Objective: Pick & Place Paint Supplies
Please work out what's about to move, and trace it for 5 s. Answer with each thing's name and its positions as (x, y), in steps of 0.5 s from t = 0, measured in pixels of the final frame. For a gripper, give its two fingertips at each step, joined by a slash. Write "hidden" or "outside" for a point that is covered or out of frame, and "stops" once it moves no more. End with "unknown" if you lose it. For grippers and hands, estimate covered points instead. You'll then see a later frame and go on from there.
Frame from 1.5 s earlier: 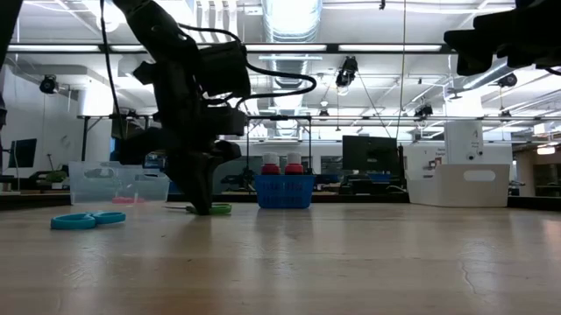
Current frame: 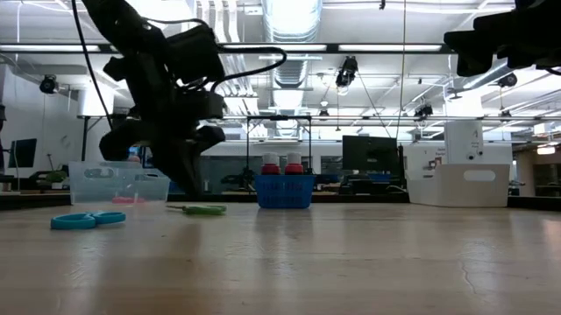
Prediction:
green-handled scissors: (199, 209) (200, 210) (201, 210) (202, 209) (202, 209) (202, 209) (202, 209) (200, 208) (196, 208) (183, 192) (166, 171)
robot's left gripper: (196, 198)/(196, 198) (183, 207)/(178, 209) (189, 209)/(174, 215) (197, 204)/(182, 210) (211, 197)/(199, 204) (211, 198)/(198, 205) (212, 217)/(201, 224) (200, 223)/(195, 226) (195, 222)/(190, 224) (192, 221)/(192, 222) (184, 164)/(184, 164)
robot's right gripper: (472, 27)/(444, 40) (472, 28)/(444, 42) (472, 34)/(444, 47) stops

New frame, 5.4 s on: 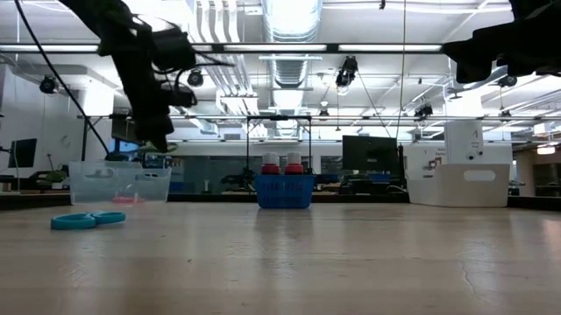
green-handled scissors: (151, 148) (142, 150) (135, 153) (144, 168) (152, 179) stops
blue-handled scissors: (88, 219) (88, 219) (88, 219) (88, 219) (88, 219) (88, 219) (88, 219) (88, 219) (81, 219) (76, 219) (87, 218)
robot's left gripper: (166, 151)/(166, 151) (148, 152)/(148, 152) (146, 152)/(146, 152) (146, 152)/(146, 152) (145, 150)/(148, 154) (159, 160)/(160, 162) (151, 149)/(140, 149) (95, 121)/(74, 122) (55, 223)/(27, 230) (51, 227)/(21, 233) (47, 237)/(36, 239)

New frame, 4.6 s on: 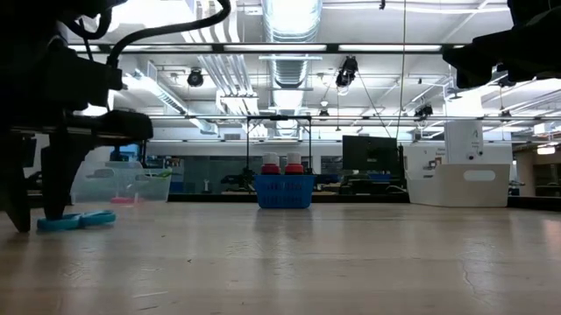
blue-handled scissors: (76, 220) (90, 217) (104, 215) (116, 213) (122, 215) (122, 215) (123, 215) (120, 216) (119, 216) (130, 201) (157, 179)
robot's left gripper: (50, 230)/(20, 236) (47, 239)/(43, 239) (66, 216)/(66, 216) (96, 207)/(96, 207) (86, 207)/(76, 210) (150, 195)/(142, 199) (147, 205)/(139, 208) (151, 206)/(143, 209) (135, 233)/(128, 235) (140, 221)/(139, 221) (167, 184)/(166, 184)

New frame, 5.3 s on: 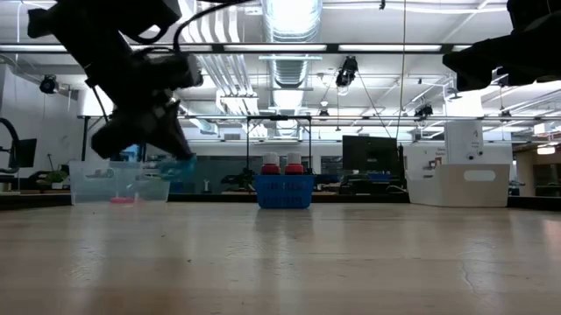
green-handled scissors: (152, 179) (152, 179) (152, 179) (152, 179) (152, 179) (152, 179) (153, 179) (151, 184) (147, 193) (145, 196) (144, 197)
blue-handled scissors: (178, 166) (182, 120) (183, 110) hidden (143, 129) (131, 148) (125, 158) (125, 160) (125, 161) (127, 170) (130, 184)
robot's left gripper: (189, 157)/(189, 157) (188, 103)/(188, 103) (183, 99)/(183, 99) (169, 99)/(169, 99) (154, 117)/(154, 117) (138, 139)/(138, 139) (136, 144)/(136, 145) (137, 146)/(137, 146) stops

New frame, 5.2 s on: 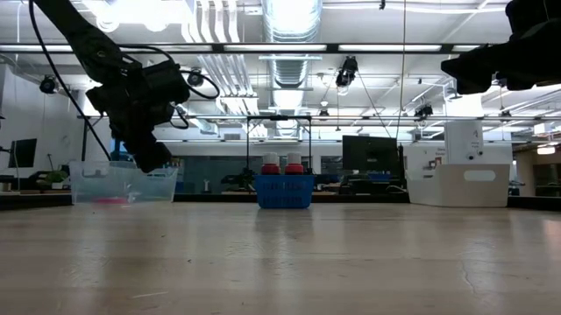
robot's left gripper: (138, 144)/(141, 148) (139, 142)/(141, 146) (160, 150)/(161, 150) (184, 161)/(184, 161) (190, 164)/(190, 164) (179, 176)/(179, 176) (173, 178)/(173, 178) (197, 146)/(197, 146) (225, 88)/(225, 88) (176, 64)/(176, 64) (152, 59)/(152, 59)

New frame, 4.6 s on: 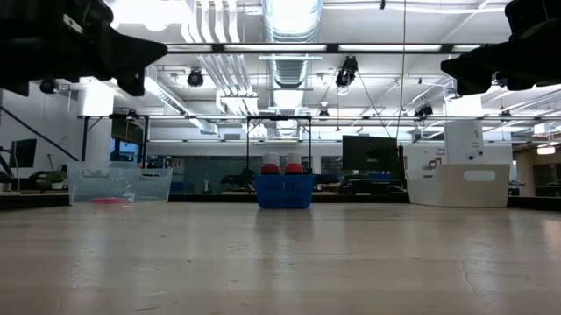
robot's left gripper: (166, 51)/(166, 51) (151, 70)/(151, 70) (144, 82)/(144, 82) (144, 83)/(143, 83) stops
robot's right gripper: (468, 59)/(441, 69) (468, 59)/(441, 69) (468, 61)/(441, 70) (454, 61)/(434, 72) (446, 57)/(445, 58) (453, 61)/(453, 61) (474, 70)/(474, 70) (470, 77)/(470, 77) stops

